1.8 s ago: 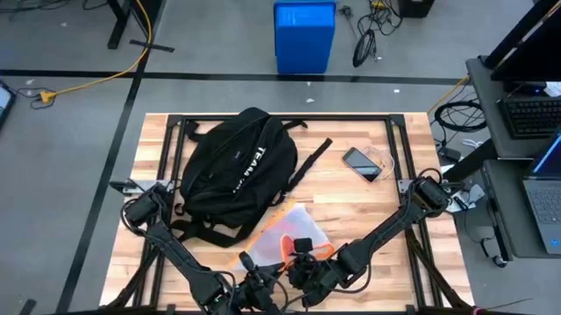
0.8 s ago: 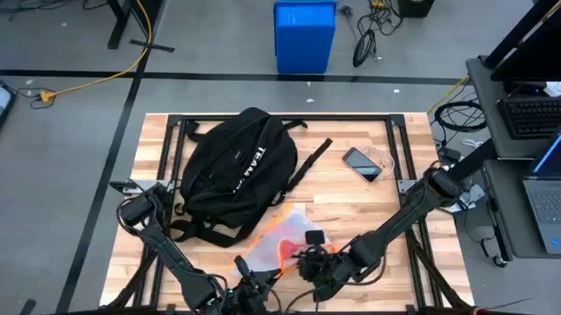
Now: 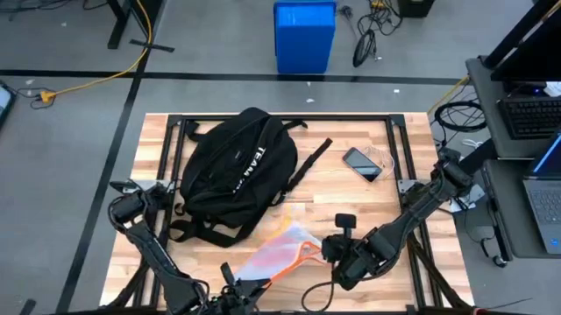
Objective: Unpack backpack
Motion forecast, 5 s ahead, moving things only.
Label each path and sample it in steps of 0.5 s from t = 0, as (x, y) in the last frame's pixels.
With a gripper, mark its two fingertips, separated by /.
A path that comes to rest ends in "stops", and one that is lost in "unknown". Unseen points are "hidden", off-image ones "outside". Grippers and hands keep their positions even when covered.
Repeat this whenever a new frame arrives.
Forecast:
translucent pouch with orange trim: (279, 254) (278, 263) (279, 267) (281, 271) (283, 272) (283, 271) (283, 270) (282, 270) (281, 270) (279, 266) (278, 262)
left gripper: (269, 279)/(270, 282) (258, 288)/(259, 290) (253, 288)/(254, 291) (250, 289)/(251, 291) (250, 289)/(251, 291) (255, 284)/(256, 287) (261, 279)/(263, 282) (267, 275)/(269, 277) (269, 274)/(270, 277) stops
right gripper: (321, 249)/(322, 252) (337, 249)/(338, 252) (347, 250)/(348, 253) (356, 252)/(357, 254) (360, 254)/(360, 257) (345, 262)/(347, 269) (327, 271)/(330, 284) (308, 277)/(312, 295) (288, 271)/(293, 291) (286, 275)/(290, 294) (282, 269)/(286, 288)

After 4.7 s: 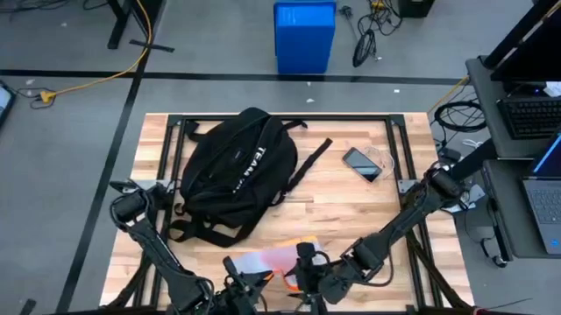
translucent pouch with orange trim: (278, 263) (278, 261) (280, 257) (300, 242) (321, 226) (324, 222) stops
black backpack: (239, 172) (239, 172) (239, 172) (239, 172) (239, 172) (239, 172) (239, 172) (262, 184) (274, 193) stops
left gripper: (272, 270)/(273, 273) (272, 270)/(273, 273) (275, 272)/(277, 276) (259, 245)/(267, 249) (243, 218)/(256, 223) (238, 201)/(248, 206) (236, 187)/(241, 191) (249, 193)/(252, 196) (260, 214)/(264, 216) (252, 199)/(261, 204) (250, 193)/(254, 196)
right gripper: (284, 275)/(288, 294) (281, 265)/(285, 284) (281, 267)/(283, 271) (307, 246)/(308, 250) (332, 226)/(333, 228) (337, 221)/(338, 223) stops

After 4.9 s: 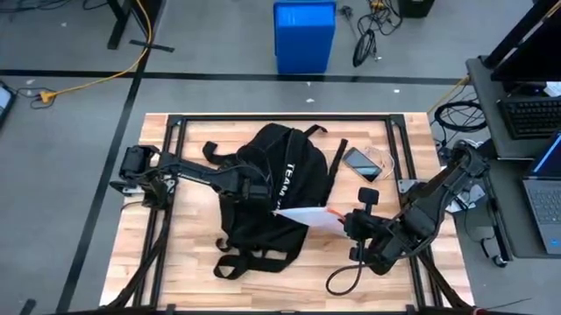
translucent pouch with orange trim: (322, 221) (322, 221) (322, 221) (321, 219) (320, 217) (321, 215) (323, 213) (323, 211) (303, 201) (280, 205) (266, 204)
black backpack: (274, 193) (273, 201) (273, 201) (273, 201) (273, 201) (273, 201) (273, 201) (272, 201) (267, 202) stops
left gripper: (250, 189)/(254, 192) (252, 207)/(255, 209) (249, 195)/(256, 201) (253, 190)/(260, 198) (258, 184)/(264, 194) (261, 179)/(266, 189) (265, 174)/(268, 185) (266, 179)/(267, 182) (260, 179)/(261, 182) (257, 180)/(258, 184) (256, 182)/(257, 185)
right gripper: (337, 220)/(338, 222) (338, 220)/(339, 222) (338, 220)/(339, 222) (337, 217)/(338, 220) (337, 215)/(338, 217) (338, 213)/(339, 215) (340, 211)/(341, 214) (341, 209)/(342, 212) (322, 199)/(323, 201) (296, 195)/(297, 197) (276, 190)/(277, 193)

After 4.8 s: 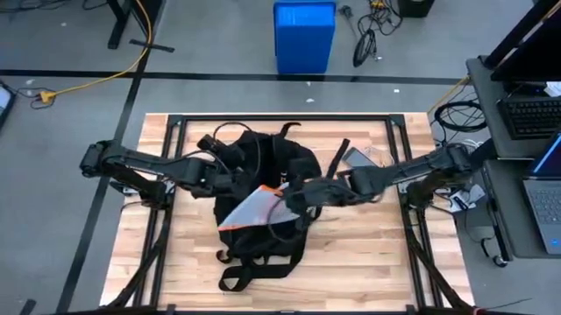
translucent pouch with orange trim: (266, 207) (267, 198) (268, 192) (266, 197) (264, 198) (264, 197) (262, 194) (258, 195) (248, 199) (253, 209) (259, 219)
black backpack: (266, 199) (269, 198) (271, 197) (270, 202) (270, 203) (270, 201) (266, 199) (264, 200) (260, 201) (264, 209) (268, 216)
left gripper: (255, 181)/(256, 185) (257, 183)/(257, 187) (258, 185)/(259, 188) (259, 185)/(259, 188) (259, 185)/(259, 188) (259, 185)/(259, 188) (259, 186)/(259, 189) (259, 187)/(259, 190) (259, 192)/(259, 195) (259, 196)/(259, 200) (259, 201)/(259, 205)
right gripper: (280, 192)/(281, 195) (270, 186)/(271, 189) (262, 181)/(263, 184) (274, 185)/(276, 195) (284, 191)/(287, 205) (288, 199)/(291, 211) (285, 192)/(287, 197) (279, 191)/(281, 195) (267, 186)/(269, 190) (278, 210)/(280, 215) (289, 235)/(291, 240)

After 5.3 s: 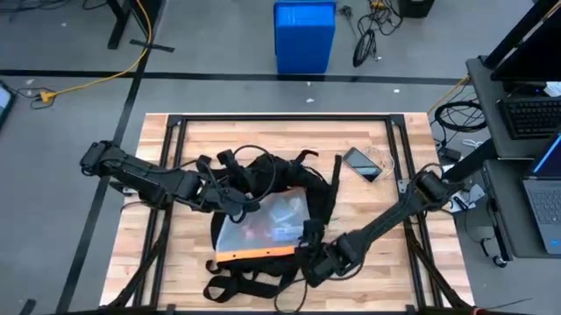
translucent pouch with orange trim: (262, 225) (256, 224) (251, 223) (248, 224) (255, 234) (262, 243) (257, 241) (249, 235) (240, 229) (242, 230) (246, 231)
black backpack: (270, 220) (269, 220) (267, 220) (267, 221) (267, 226) (267, 230) (265, 231) (262, 232) (259, 232) (259, 229) (259, 226)
left gripper: (259, 204)/(259, 207) (258, 209)/(257, 212) (257, 213)/(256, 217) (256, 218)/(255, 221) (254, 222)/(253, 226) (252, 227)/(251, 230) (251, 227)/(250, 231) (251, 227)/(250, 231) (250, 227)/(249, 231) (246, 233)/(244, 236) (240, 240)/(238, 243)
right gripper: (295, 249)/(298, 255) (285, 241)/(287, 246) (274, 233)/(276, 238) (269, 229)/(271, 234) (285, 243)/(288, 249) (302, 257)/(304, 264) (295, 251)/(298, 257) (283, 239)/(286, 244) (272, 227)/(273, 232) (269, 212)/(271, 216) (269, 196)/(271, 200)

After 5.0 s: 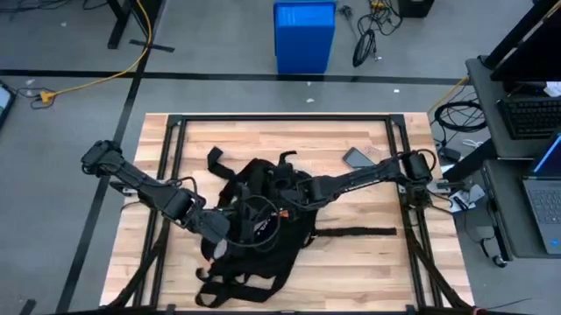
translucent pouch with orange trim: (246, 231) (245, 244) (245, 239) (247, 237) (252, 237) (263, 239) (266, 240) (261, 238) stops
right gripper: (269, 196)/(271, 200) (267, 201)/(269, 206) (267, 191)/(268, 196) (263, 183)/(265, 192) (269, 184)/(271, 196) (287, 198)/(291, 212) (288, 240)/(292, 254) (280, 241)/(282, 247) (279, 235)/(280, 240) (272, 243)/(276, 254) (268, 243)/(271, 249)

